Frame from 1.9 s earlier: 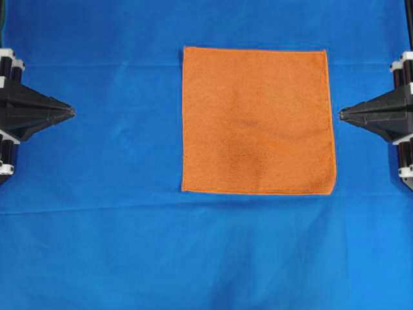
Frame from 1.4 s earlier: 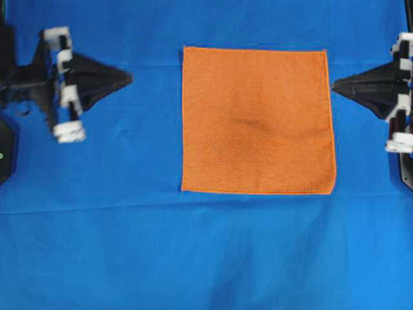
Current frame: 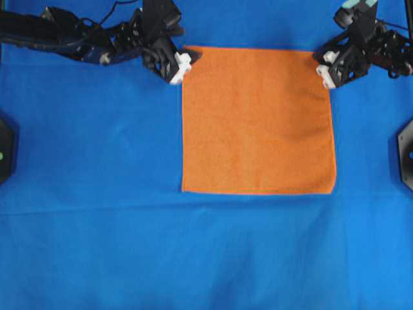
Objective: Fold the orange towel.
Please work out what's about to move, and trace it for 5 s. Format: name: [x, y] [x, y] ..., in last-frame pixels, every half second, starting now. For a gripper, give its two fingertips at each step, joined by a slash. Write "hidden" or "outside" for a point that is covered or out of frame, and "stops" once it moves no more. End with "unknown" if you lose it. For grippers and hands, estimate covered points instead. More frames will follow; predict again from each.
orange towel: [257, 121] [257, 121] [257, 120] [257, 119] [257, 138] [257, 152] stops
robot's left gripper: [187, 30]/[205, 57] [197, 51]/[198, 53] [197, 38]/[198, 41] [196, 46]/[197, 49] [188, 102]/[189, 106] [186, 165]/[186, 168] [190, 170]/[190, 174] [190, 156]/[190, 184] [192, 122]/[193, 154] [200, 109]/[203, 139] [196, 100]/[202, 128]
robot's right gripper: [310, 62]/[331, 43] [315, 57]/[323, 50] [318, 48]/[326, 41] [315, 58]/[322, 51] [323, 105]/[329, 96] [326, 162]/[330, 152] [330, 170]/[333, 161] [327, 177]/[336, 155] [325, 158]/[336, 126] [323, 135]/[338, 105] [319, 136]/[333, 109]

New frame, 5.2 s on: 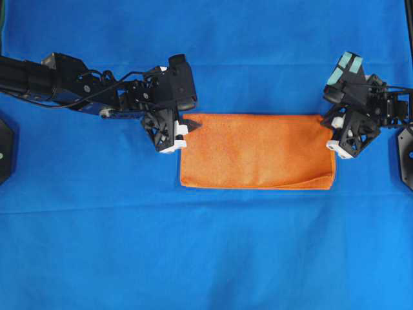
orange towel: [257, 152] [257, 151] [259, 127] [262, 119] [266, 120] [254, 109] [258, 112] [262, 116] [258, 116] [244, 115] [240, 116]
robot's left gripper: [197, 104]/[201, 126] [200, 120]/[200, 123] [197, 107]/[198, 110] [199, 106]/[200, 109] [226, 158]/[226, 162] [253, 171]/[253, 175] [275, 172]/[275, 176] [300, 175]/[300, 179] [243, 174]/[243, 177] [226, 170]/[225, 181] [231, 162]/[229, 192]
robot's right gripper: [319, 131]/[328, 114] [318, 127]/[323, 117] [329, 106]/[335, 95] [333, 102]/[338, 90] [303, 62]/[310, 51] [245, 31]/[252, 20] [259, 32]/[266, 21] [275, 33]/[283, 22] [233, 41]/[239, 30] [220, 43]/[226, 31] [219, 56]/[232, 24]

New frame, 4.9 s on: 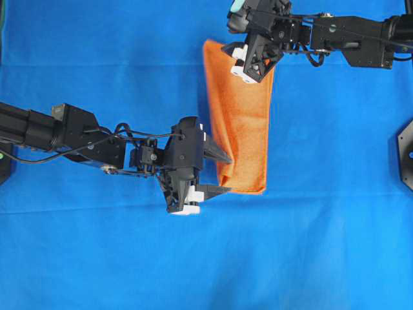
orange towel: [241, 116] [237, 117] [233, 118] [232, 118] [232, 118] [232, 118] [232, 118] [232, 117] [232, 113] [232, 107] [232, 126]
robot's left gripper: [232, 162]/[231, 192] [204, 140]/[203, 173] [145, 88]/[148, 120] [140, 85]/[144, 116] [172, 40]/[186, 80] [199, 29]/[217, 61] [205, 37]/[216, 56] [211, 49]/[212, 51] [211, 33]/[212, 36] [205, 34]/[207, 37] [205, 81]/[206, 85]
robot's right gripper: [218, 57]/[231, 25] [232, 56]/[245, 23] [285, 108]/[294, 72] [294, 113]/[301, 78] [280, 71]/[298, 38] [259, 66]/[278, 39] [259, 66]/[274, 47] [262, 63]/[268, 54] [262, 48]/[268, 39] [259, 43]/[265, 33] [260, 84]/[265, 72]

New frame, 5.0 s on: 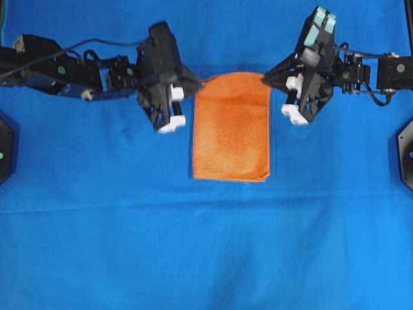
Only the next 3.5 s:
orange towel: [232, 127] [232, 139] [231, 143] stops
robot's left gripper: [205, 84]/[206, 88] [200, 139]/[200, 143] [197, 163]/[197, 166] [196, 155]/[195, 175] [177, 163]/[171, 194] [116, 123]/[112, 158] [66, 111]/[63, 146] [61, 105]/[60, 139]
robot's right gripper: [260, 86]/[265, 74] [263, 138]/[265, 126] [260, 162]/[262, 150] [257, 180]/[262, 146] [271, 184]/[272, 148] [323, 152]/[323, 110] [348, 133]/[352, 94] [346, 136]/[350, 98]

